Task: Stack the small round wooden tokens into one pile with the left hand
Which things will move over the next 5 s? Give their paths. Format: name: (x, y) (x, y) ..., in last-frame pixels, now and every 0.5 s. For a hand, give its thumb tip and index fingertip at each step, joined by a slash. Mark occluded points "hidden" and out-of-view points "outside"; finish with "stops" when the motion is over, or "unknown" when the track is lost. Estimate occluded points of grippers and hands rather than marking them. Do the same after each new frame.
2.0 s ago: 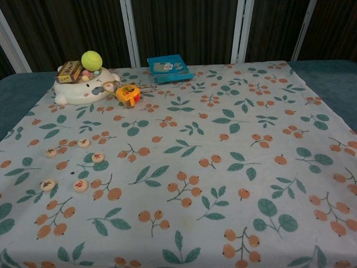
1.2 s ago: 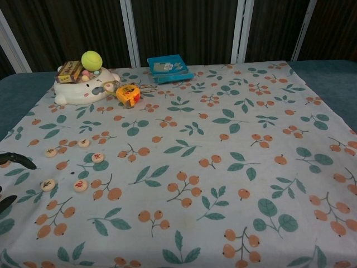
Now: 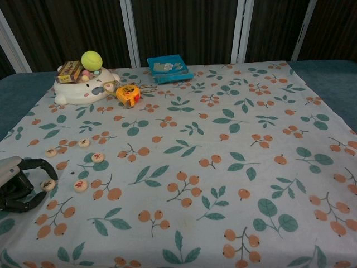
round wooden token with black character: (48, 185) (47, 186) (52, 181) (76, 172) (82, 177) (81, 181) stops
left robot hand: (46, 193)/(56, 179) (48, 193)/(56, 182) (53, 188)/(61, 176) (78, 179)/(85, 167) (83, 184)/(91, 172) (81, 188)/(89, 177) (80, 189)/(87, 178) (78, 180)/(88, 164) (78, 149)/(86, 135) (99, 160)/(106, 146) (98, 164)/(104, 152)

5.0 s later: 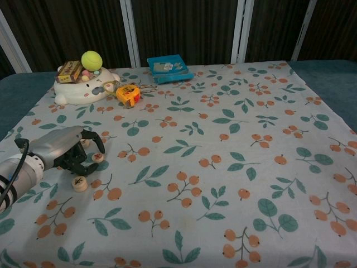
round wooden token with red character: (98, 158) (97, 157) (97, 156) (87, 148) (80, 166) (78, 174) (77, 177) stops
left robot hand: (98, 164)/(104, 152) (98, 163)/(103, 153) (98, 162)/(103, 152) (87, 155)/(94, 144) (80, 173)/(87, 161) (77, 181)/(85, 170) (76, 184)/(84, 173) (75, 185)/(85, 174) (69, 156)/(79, 139) (50, 152)/(57, 139) (53, 156)/(59, 145)

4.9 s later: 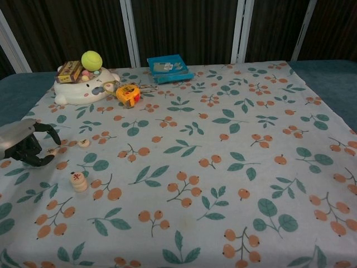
round wooden token with black character: (51, 152) (51, 152) (50, 154) (48, 155) (48, 156) (48, 155) (47, 155) (53, 145) (70, 160) (73, 166) (75, 171)
left robot hand: (54, 156)/(60, 144) (52, 157)/(58, 147) (52, 159)/(57, 150) (52, 159)/(56, 152) (51, 160)/(55, 152) (49, 160)/(54, 151) (49, 160)/(53, 151) (54, 150)/(59, 140) (71, 166)/(78, 155) (73, 174)/(80, 162) (75, 178)/(82, 167)

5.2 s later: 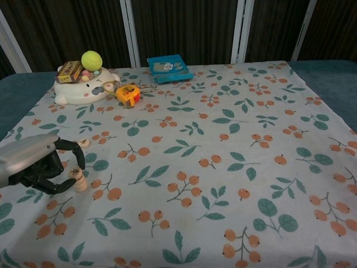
round wooden token with black character: (84, 143) (84, 143) (84, 143) (84, 143) (84, 143) (84, 143) (84, 144) (82, 143) (76, 142) (68, 143) (73, 164)
left robot hand: (76, 180)/(83, 169) (76, 181)/(87, 167) (74, 159)/(84, 144) (75, 143)/(82, 131) (84, 147)/(88, 135) (85, 148)/(88, 139) (84, 149)/(86, 140) (82, 147)/(85, 138) (75, 147)/(80, 137) (65, 149)/(73, 138) (71, 169)/(79, 158)

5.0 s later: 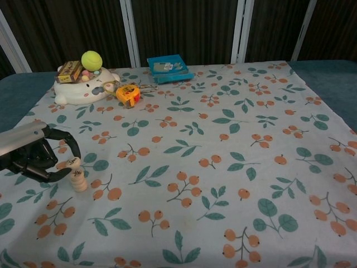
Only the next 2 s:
round wooden token with black character: (73, 164) (76, 167) stops
left robot hand: (71, 169)/(79, 158) (73, 174)/(81, 162) (73, 176)/(81, 165) (71, 173)/(82, 157) (70, 167)/(86, 146)

